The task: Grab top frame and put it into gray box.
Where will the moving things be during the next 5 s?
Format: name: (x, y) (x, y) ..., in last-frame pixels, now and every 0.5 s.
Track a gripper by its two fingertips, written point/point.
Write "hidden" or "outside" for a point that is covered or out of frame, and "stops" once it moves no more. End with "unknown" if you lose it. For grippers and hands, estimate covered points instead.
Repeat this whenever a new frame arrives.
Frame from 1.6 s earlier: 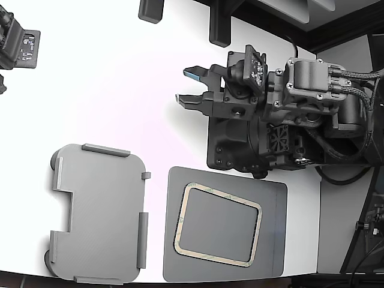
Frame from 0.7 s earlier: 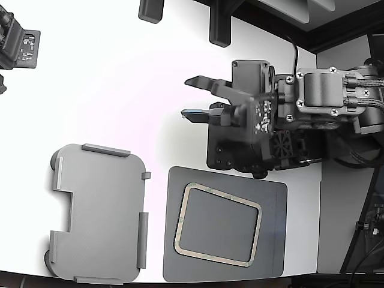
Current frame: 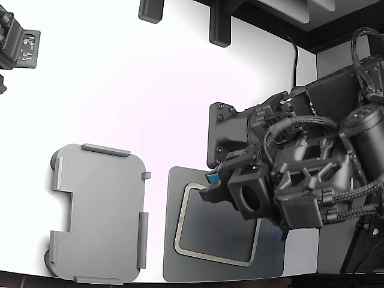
rectangular frame with tan adhesive backing: (218, 225) (218, 225) (218, 225) (218, 225) (218, 225) (218, 225) (218, 225) (221, 226) (224, 229) (218, 242) (185, 253)
right gripper: (200, 193)/(206, 177) (212, 219)/(217, 203) (224, 246)/(228, 229) (236, 272)/(238, 254) (232, 274)/(233, 257) (230, 273)/(232, 257) (225, 269)/(227, 255) (225, 270)/(227, 259) (227, 272)/(229, 264) (198, 277)/(201, 281) (175, 232)/(178, 241)

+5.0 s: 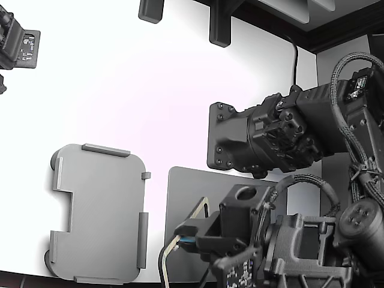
rectangular frame with tan adhesive backing: (185, 253) (157, 240) (128, 227) (105, 216) (103, 217) (103, 216) (103, 215) stops
right gripper: (175, 232)/(178, 241) (162, 220)/(164, 228) (149, 207)/(150, 215) (139, 197)/(139, 205) (138, 198)/(138, 206) (137, 197)/(137, 205) (136, 196)/(136, 204) (136, 196)/(136, 203) (136, 195)/(136, 203) stops

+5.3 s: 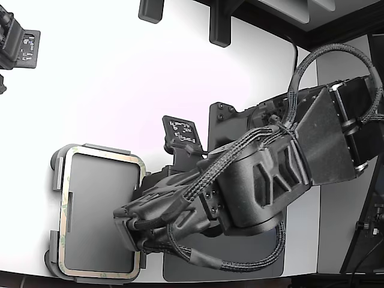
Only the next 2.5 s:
right gripper: (134, 192)/(132, 203) (128, 177)/(122, 190) (129, 152)/(119, 168) (153, 87)/(143, 109) (173, 58)/(164, 84) (181, 71)/(173, 98)

